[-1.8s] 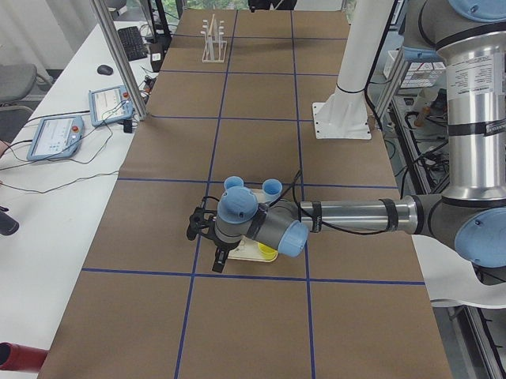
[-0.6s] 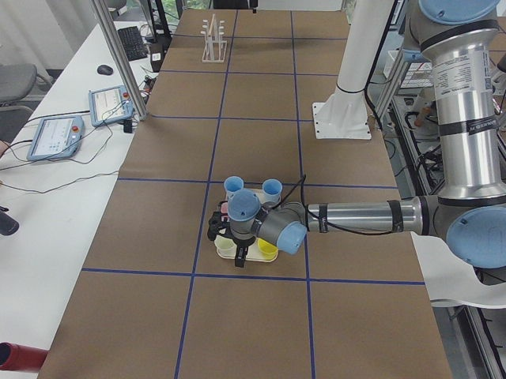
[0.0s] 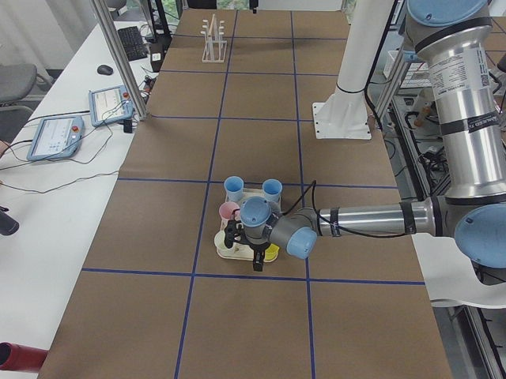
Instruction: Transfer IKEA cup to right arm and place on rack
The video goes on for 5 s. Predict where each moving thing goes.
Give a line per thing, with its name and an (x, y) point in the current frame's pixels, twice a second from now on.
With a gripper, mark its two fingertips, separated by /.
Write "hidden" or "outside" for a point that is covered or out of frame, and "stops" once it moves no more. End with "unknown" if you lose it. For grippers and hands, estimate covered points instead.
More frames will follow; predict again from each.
yellow cup: (268, 249) hidden hidden hidden (250, 234) hidden hidden hidden (232, 61) (238, 58) (244, 54)
robot's left gripper: (259, 265)/(263, 241) (268, 268)/(270, 247) (270, 260)/(270, 256) (263, 253)/(263, 252) (239, 213)/(239, 212) (223, 139)/(222, 138) (230, 93)/(230, 93) (235, 74)/(234, 73) (236, 68)/(236, 67) (243, 65)/(243, 64) (250, 59)/(250, 59)
robot's right gripper: (254, 15)/(251, 10) (254, 15)/(251, 10) (254, 16)/(251, 10) (253, 15)/(249, 10) (249, 23)/(246, 19) (244, 41)/(243, 39) (243, 46)/(243, 49) (244, 49)/(247, 59) (239, 45)/(248, 60) stops

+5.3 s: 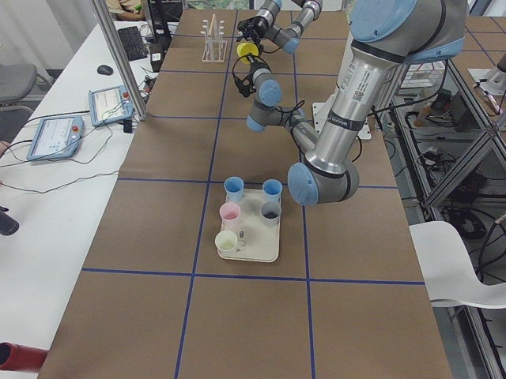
yellow cup: (247, 52) (248, 51) (247, 50) (241, 49) (236, 48) (231, 47) (230, 47) (229, 46) (229, 46) (226, 41) (220, 30)
robot's left gripper: (252, 59)/(252, 58) (254, 58)/(253, 57) (253, 56)/(252, 55) (252, 64)/(245, 50) (229, 86)/(222, 66) (191, 134)/(191, 111) (182, 209)/(192, 189) (201, 253)/(210, 232) (214, 263)/(221, 241) (221, 260)/(227, 241) (225, 257)/(228, 247)
robot's right gripper: (238, 42)/(249, 59) (238, 43)/(248, 58) (240, 44)/(248, 57) (240, 43)/(247, 55) (232, 39)/(236, 51) (224, 40)/(226, 48) (223, 42)/(224, 45) (224, 42)/(225, 45) (224, 42)/(225, 45) (224, 42)/(225, 45) (220, 34)/(220, 37)

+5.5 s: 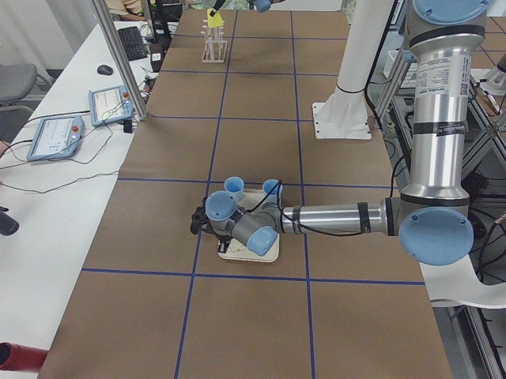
yellow cup: (214, 18) (217, 22) (220, 25) (223, 28) (222, 35) (221, 39) hidden hidden (221, 39) stops
pale cream cup: hidden hidden hidden (199, 178) (199, 132) (202, 88) (213, 58) (224, 45) (232, 37) stops
robot's left gripper: (228, 242)/(228, 242) (212, 231)/(212, 230) (201, 206)/(201, 206) (195, 187)/(196, 186) (192, 138)/(192, 138) (208, 94)/(207, 93) (219, 70)/(219, 69) (230, 50)/(230, 49) (235, 45)/(235, 44) (238, 45)/(238, 44) (239, 44)/(239, 43)
robot's right gripper: (211, 18)/(211, 17) (217, 20)/(217, 17) (218, 23)/(218, 20) (219, 29)/(219, 25) (220, 33)/(220, 27) (218, 29)/(218, 24) (219, 22)/(222, 26) (224, 21)/(231, 34) (223, 21)/(234, 38) (224, 23)/(237, 42) (226, 26)/(238, 44)

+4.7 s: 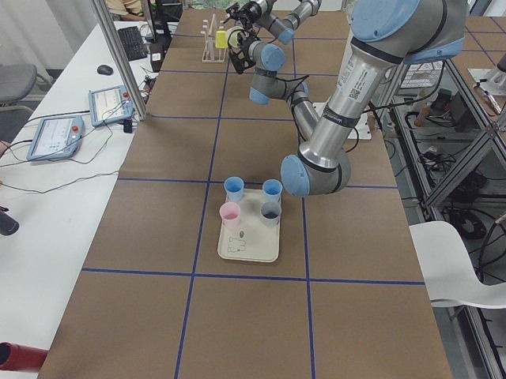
pale cream cup: (236, 37) (236, 36) (236, 35) (235, 35) (234, 38) (233, 36) (231, 33) (229, 29) (227, 25) (226, 20) (223, 17)
pink cup: (230, 214) (230, 214) (230, 214) (230, 214) (230, 214) (230, 214) (230, 214) (230, 214) (231, 214) (232, 213) (226, 204)
robot's left gripper: (239, 45)/(239, 44) (240, 43)/(239, 43) (241, 44)/(240, 42) (240, 57)/(235, 40) (227, 98)/(223, 77) (206, 152)/(206, 132) (209, 206)/(214, 186) (223, 227)/(226, 207) (229, 234)/(231, 216) (232, 223)/(233, 218) (229, 209)/(229, 208)
robot's right gripper: (225, 24)/(237, 42) (226, 28)/(239, 46) (227, 30)/(237, 45) (226, 29)/(234, 43) (228, 32)/(233, 44) (229, 33)/(231, 41) (228, 29)/(229, 34) (226, 28)/(227, 31) (225, 26)/(225, 29) (223, 21)/(223, 22) (218, 16)/(219, 14)

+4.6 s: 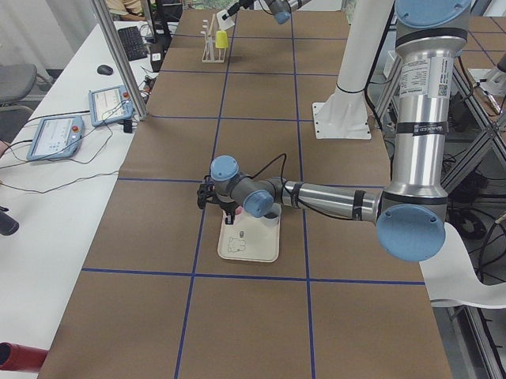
pink cup: (232, 213) (225, 202) (217, 191) (215, 187) (215, 180) (215, 174) (215, 171) (216, 170) stops
robot's left gripper: (232, 220)/(233, 217) (228, 206)/(228, 206) (218, 198)/(218, 197) (216, 194)/(216, 193) (216, 189)/(216, 188) (214, 180)/(214, 179) (214, 178)/(214, 178) (214, 177)/(214, 177) stops
robot's right gripper: (222, 20)/(223, 21) (218, 15)/(219, 13) (217, 14)/(219, 11) (217, 17)/(219, 13) (218, 20)/(220, 17) (218, 20)/(219, 16) (216, 20)/(217, 16) (215, 23)/(216, 20) stops

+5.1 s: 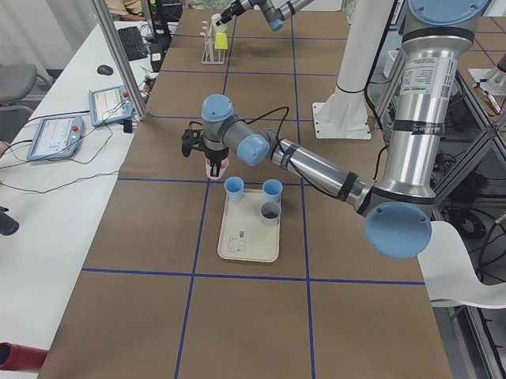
pink cup: (217, 167) (216, 163) (213, 147) (207, 106) (202, 65) (202, 40) (208, 33) (214, 32) (220, 31) (225, 30) (228, 30)
robot's left gripper: (216, 174)/(216, 173) (216, 173)/(216, 172) (212, 157)/(212, 157) (205, 104)/(205, 103) (203, 64)/(203, 64) (209, 46)/(208, 45) (216, 40)/(216, 40) (222, 41)/(222, 41) (228, 40)/(228, 39) (232, 37)/(232, 36) (235, 36)/(234, 36)
robot's right gripper: (216, 26)/(217, 22) (216, 25)/(218, 20) (216, 23)/(217, 18) (216, 17)/(218, 19) (216, 17)/(220, 28) (219, 21)/(225, 38) (221, 23)/(230, 43) stops

